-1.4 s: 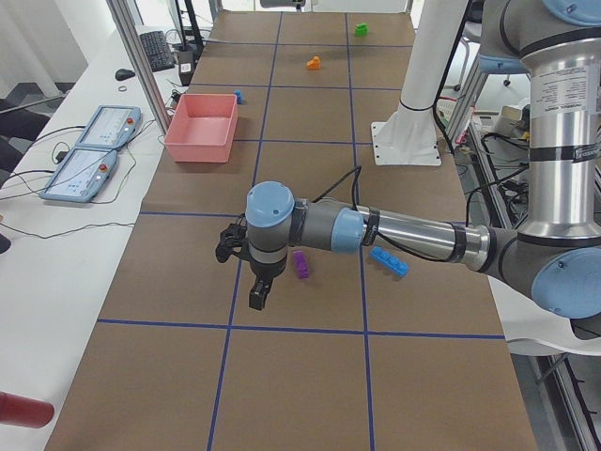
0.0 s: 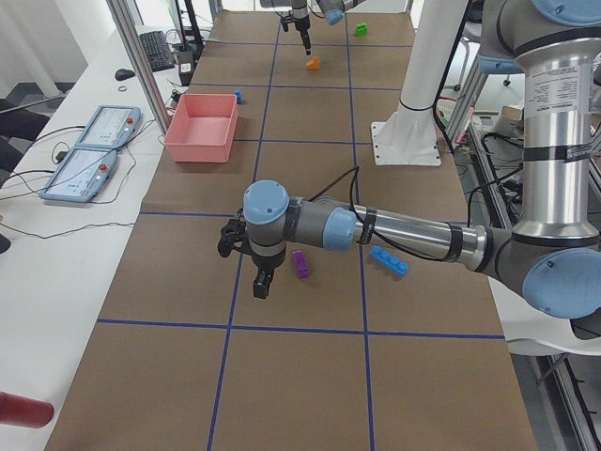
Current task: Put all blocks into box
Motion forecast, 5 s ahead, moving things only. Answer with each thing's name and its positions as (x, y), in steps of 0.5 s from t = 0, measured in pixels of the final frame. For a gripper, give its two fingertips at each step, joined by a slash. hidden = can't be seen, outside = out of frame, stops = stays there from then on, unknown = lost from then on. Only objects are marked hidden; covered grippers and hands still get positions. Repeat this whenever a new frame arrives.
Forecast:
orange block: (313, 64) (313, 64) (313, 64) (312, 63) (309, 56) (295, 46) (282, 39) (274, 40) (267, 41) (264, 43) (262, 44)
robot's left gripper: (264, 293)/(275, 263) (265, 293)/(275, 263) (264, 293)/(275, 262) (264, 291)/(274, 261) (263, 280)/(274, 251) (272, 257)/(287, 233) (280, 250)/(299, 231) (279, 246)/(301, 233) (282, 258)/(307, 250) (290, 267)/(315, 258) (293, 271)/(318, 261)
robot's right gripper: (309, 56)/(306, 47) (314, 63)/(311, 54) (318, 68)/(314, 59) (318, 68)/(316, 63) (314, 58)/(313, 55) (300, 43)/(299, 40) (286, 39)/(285, 37) (279, 40)/(278, 38) (272, 43)/(272, 41) (268, 46)/(268, 44) (268, 46)/(268, 45)

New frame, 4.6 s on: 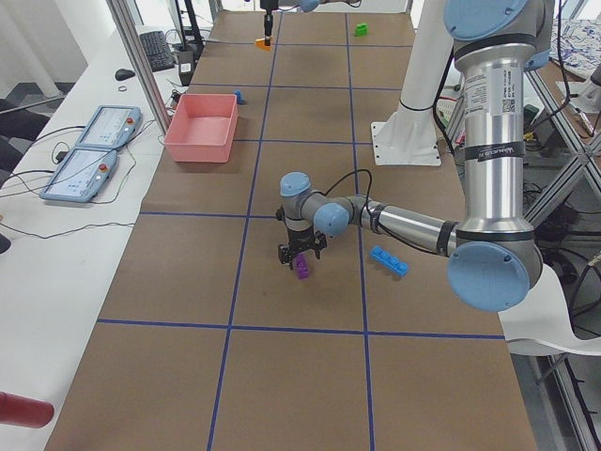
orange block: (263, 44) (262, 44) (259, 46) (254, 49) (230, 66) (215, 83) (217, 100) (219, 116) (220, 125) stops
purple block: (300, 264) (300, 264) (301, 255) (301, 243) (297, 219) (290, 193) (278, 162) (265, 131) (247, 111) (224, 104) (201, 96)
robot's left gripper: (292, 268)/(316, 259) (293, 272)/(318, 263) (298, 276)/(314, 269) (300, 252)/(308, 247) (298, 227)/(306, 222) (297, 211)/(304, 206) (290, 190)/(297, 184) (278, 148)/(281, 140) (256, 110)/(257, 102) (229, 97)/(229, 89) (206, 101)/(205, 93)
robot's right gripper: (268, 46)/(268, 45) (268, 47)/(268, 45) (267, 47)/(267, 45) (259, 50)/(259, 48) (231, 63)/(232, 61) (218, 90)/(218, 87) (217, 102)/(217, 96) (208, 86)/(209, 76) (210, 71)/(209, 63) (217, 71)/(214, 63) (226, 73)/(221, 65)

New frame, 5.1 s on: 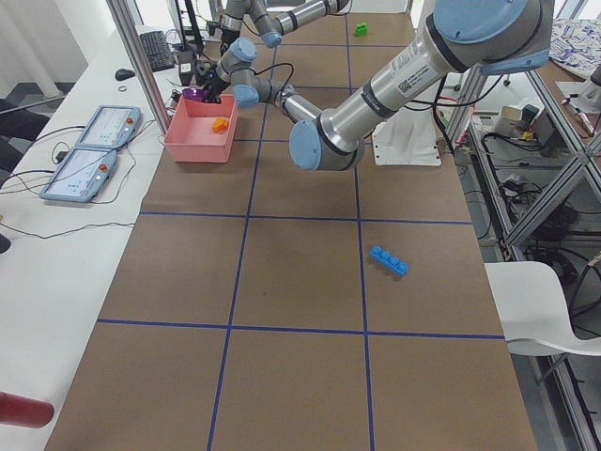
purple block: (197, 95) (198, 117) (199, 133) stops
small blue block: hidden hidden hidden hidden hidden hidden hidden hidden (226, 76) (218, 66) (214, 79)
robot's left gripper: (205, 103)/(203, 95) (205, 116)/(202, 105) (210, 118)/(205, 98) (210, 115)/(205, 95) (210, 111)/(205, 91) (212, 107)/(207, 87) (214, 105)/(209, 84) (236, 111)/(233, 90) (270, 155)/(269, 134) (295, 199)/(297, 179) (321, 229)/(327, 210)
robot's right gripper: (227, 74)/(223, 67) (235, 87)/(230, 77) (238, 92)/(233, 83) (239, 98)/(233, 88) (238, 103)/(232, 93) (239, 103)/(234, 93) (238, 102)/(235, 97) (233, 95)/(232, 92) (226, 78)/(225, 75) (216, 69)/(214, 66) (211, 80)/(210, 77)

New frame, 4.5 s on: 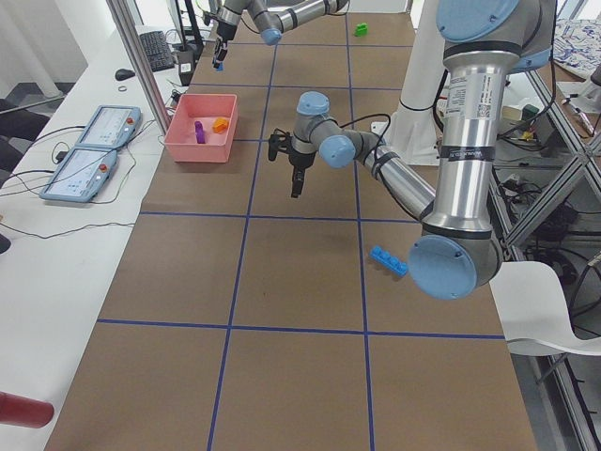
small blue block: (218, 66) (214, 79) (210, 91) (206, 101) (203, 111) (200, 117) stops
long blue block: (389, 260) (389, 260) (389, 260) (389, 260) (389, 260) (389, 260) (389, 260) (389, 260) (388, 250) (380, 226) (359, 199)
robot's left gripper: (295, 199)/(297, 179) (321, 229)/(327, 209) (344, 245)/(352, 224) (360, 252)/(369, 231) (377, 257)/(388, 237) (383, 265)/(395, 246) (384, 269)/(395, 250) (388, 267)/(394, 256) (391, 256)/(396, 249) (384, 233)/(388, 225) (360, 203)/(363, 194)
robot's right gripper: (216, 69)/(215, 66) (211, 80)/(210, 76) (208, 93)/(208, 89) (204, 98)/(204, 94) (199, 94)/(200, 83) (202, 83)/(203, 72) (209, 66)/(210, 57) (213, 55)/(215, 47) (215, 39)/(216, 33) (235, 33)/(234, 27) (267, 43)/(263, 36)

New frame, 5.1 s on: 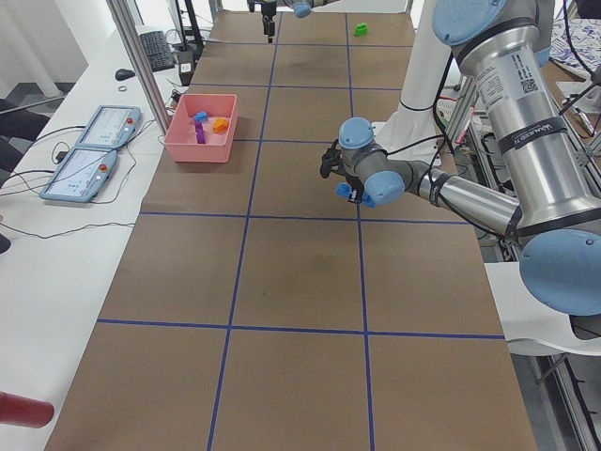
long blue block: (355, 195) (344, 192) (321, 171) (295, 145) (271, 123) (252, 108) (233, 93) (219, 87) (214, 98) (209, 108) (211, 125)
green block: (361, 30) (361, 30) (361, 30) (361, 30) (361, 30) (361, 30) (361, 30) (359, 28) (353, 21) (347, 14) (327, 7)
robot's left gripper: (358, 200)/(361, 192) (346, 197)/(349, 188) (337, 197)/(340, 188) (310, 168)/(312, 159) (274, 124)/(275, 115) (248, 97)/(249, 89) (227, 89)/(227, 81) (224, 90)/(223, 82) (220, 96)/(218, 88) (211, 114)/(208, 106) (210, 119)/(201, 100)
robot's right gripper: (272, 44)/(268, 36) (308, 42)/(301, 35) (342, 33)/(335, 27) (355, 31)/(347, 24) (360, 31)/(352, 25) (360, 31)/(353, 26) (360, 33)/(355, 29) (360, 32)/(357, 29) (355, 24)/(353, 21) (344, 15)/(342, 12) (328, 9)/(325, 6)

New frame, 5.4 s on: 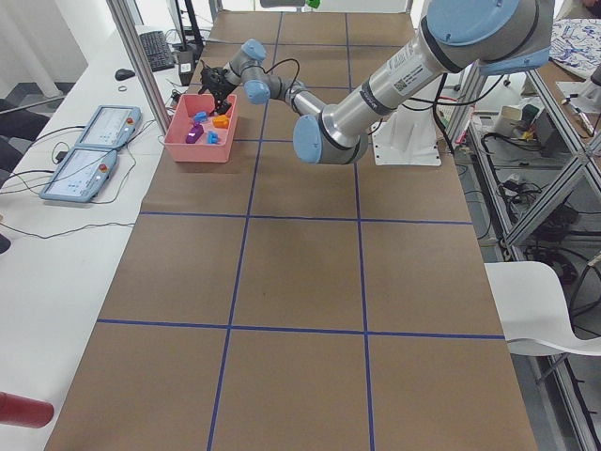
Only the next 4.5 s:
green block: (313, 2) hidden hidden (226, 36) (225, 52) (222, 82) (219, 113) (219, 124) stops
robot's left gripper: (211, 115)/(201, 96) (206, 124)/(195, 106) (202, 163)/(196, 146) (211, 201)/(210, 184) (220, 218)/(219, 200) (227, 232)/(229, 213) (233, 236)/(235, 217) (242, 244)/(249, 224) (243, 265)/(259, 247) (247, 272)/(267, 251)
robot's right gripper: (310, 1)/outside outside outside (236, 20)/(234, 14) (209, 54)/(209, 50) (199, 82)/(200, 78) (198, 95)/(200, 88) (197, 89)/(201, 79) (208, 68)/(212, 57) (227, 42)/(227, 31)

